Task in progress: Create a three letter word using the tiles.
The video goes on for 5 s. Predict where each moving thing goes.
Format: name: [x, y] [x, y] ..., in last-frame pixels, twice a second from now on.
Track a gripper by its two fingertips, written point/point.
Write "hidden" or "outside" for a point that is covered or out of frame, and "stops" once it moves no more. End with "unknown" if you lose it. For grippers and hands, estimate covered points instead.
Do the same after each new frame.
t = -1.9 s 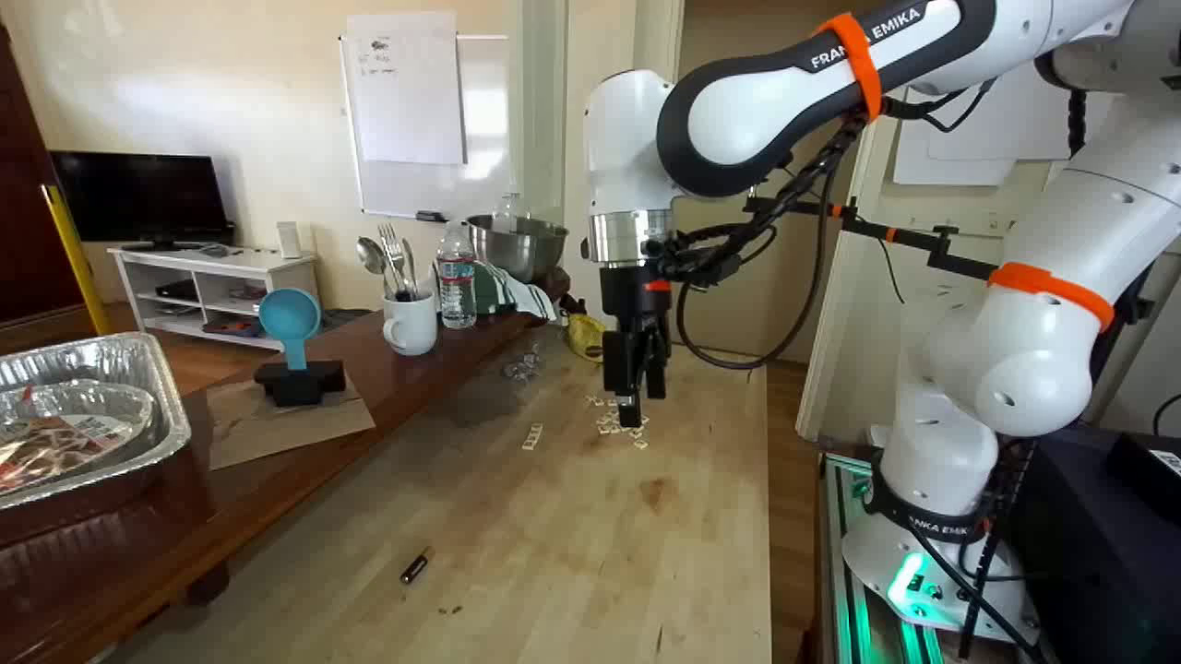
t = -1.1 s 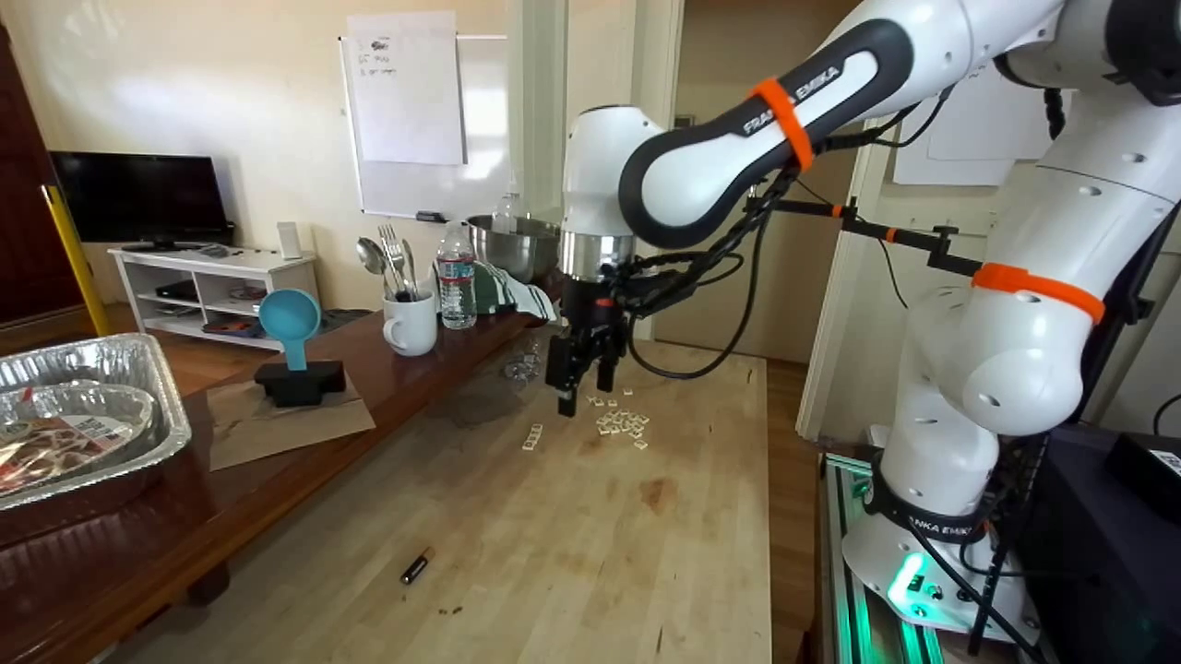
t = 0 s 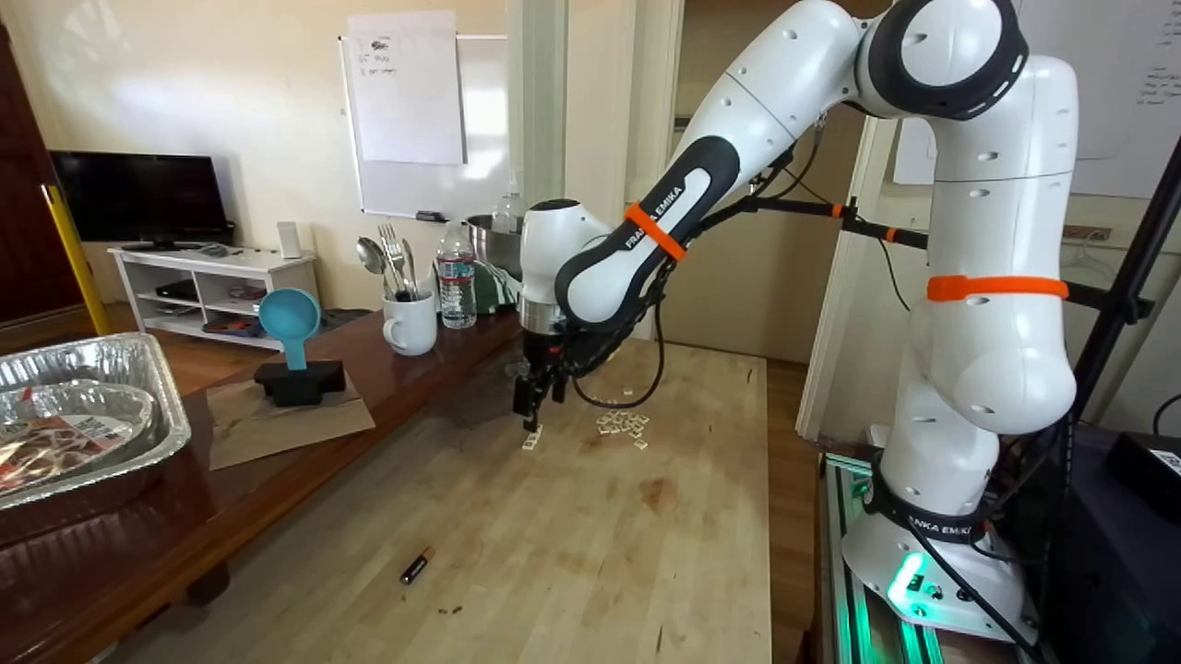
white letter tile: [535, 433] [535, 433] [535, 433] [535, 433] [535, 433] [535, 433] [535, 433] [537, 431] [542, 425] [547, 420] [556, 416]
gripper: [557, 401]/[532, 428] [550, 395]/[529, 423] [539, 407]/[530, 426] [524, 421]/[524, 422] [527, 422]/[527, 423] [530, 427]/[530, 427] [531, 429]/[531, 429] [535, 425]/[535, 426] [540, 420]/[539, 421] [546, 415]/[546, 415] [554, 411]/[554, 411]

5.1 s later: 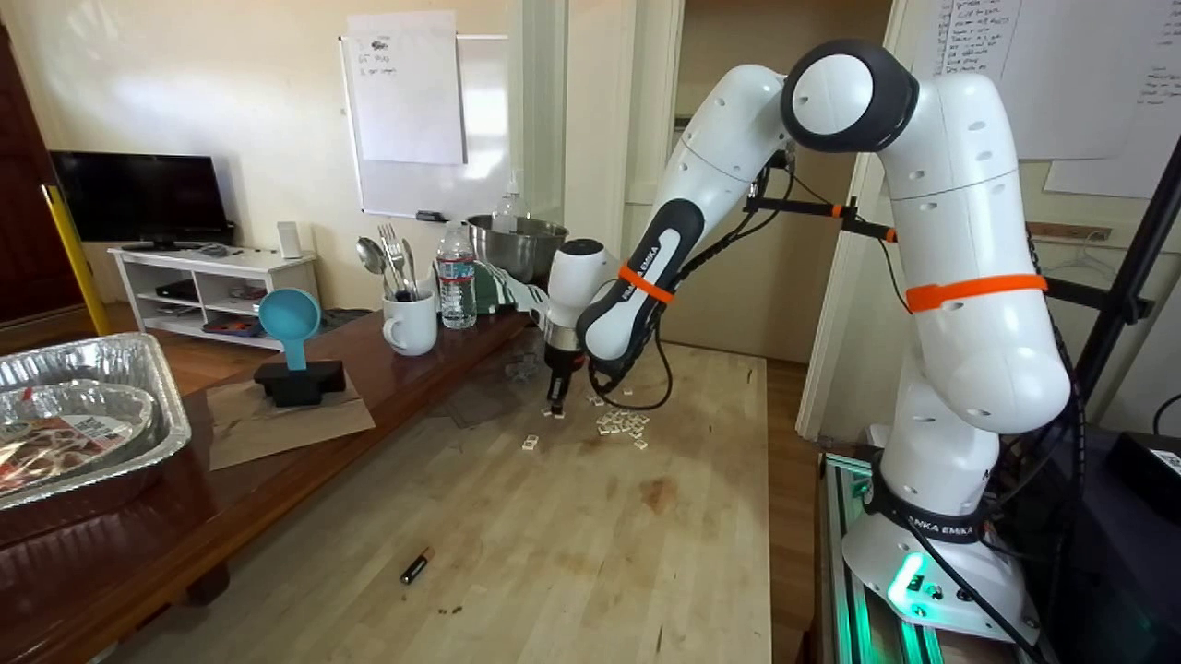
white letter tile: [598, 402] [598, 402] [598, 402] [598, 403] [597, 407] [593, 409] [592, 409] [590, 410] [589, 411] [580, 416] [566, 426]
gripper: [556, 410]/[556, 411] [581, 408]/[581, 408] [593, 401]/[593, 401] [602, 399]/[602, 399] [595, 408]/[595, 408] [588, 413]/[588, 413] [592, 407]/[592, 408] [595, 402]/[595, 402] [597, 403]/[597, 403] [582, 412]/[582, 412] [567, 423]/[567, 423]

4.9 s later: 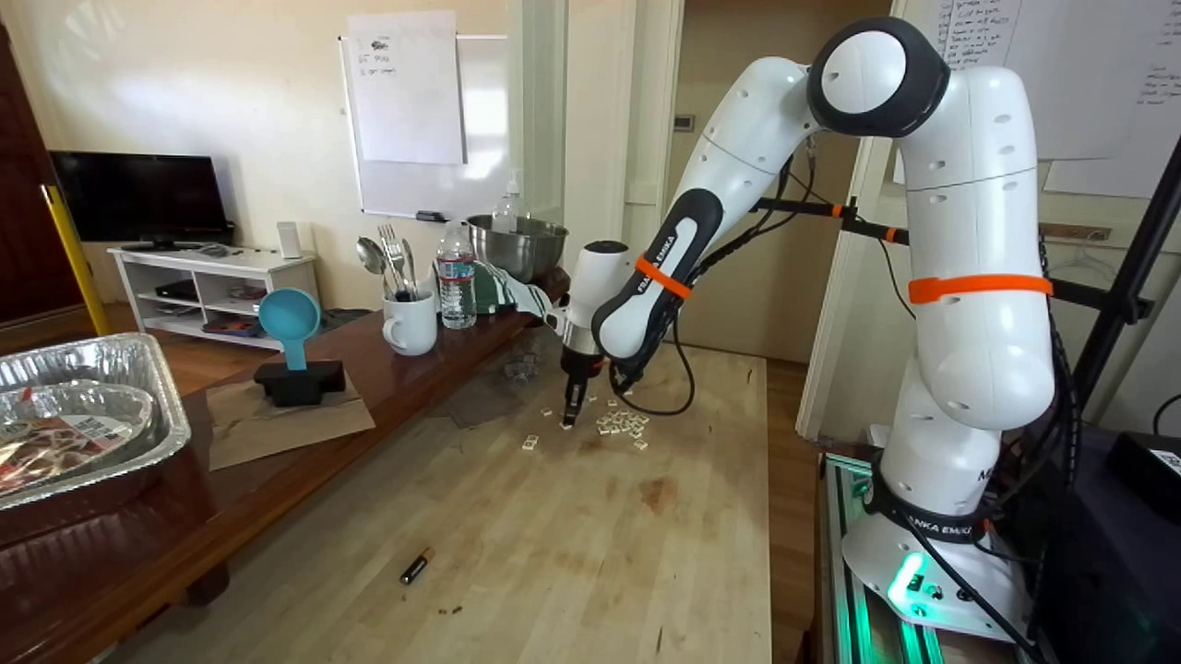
white letter tile: [567, 426] [560, 428] [559, 428] [559, 428] [558, 428] [551, 431] [541, 434] [535, 435] stops
gripper: [569, 422]/[569, 422] [562, 423]/[562, 423] [559, 414]/[559, 414] [561, 418]/[561, 418] [557, 421]/[557, 422] [550, 422]/[550, 423] [539, 428]/[539, 428] [532, 427]/[532, 427] stops

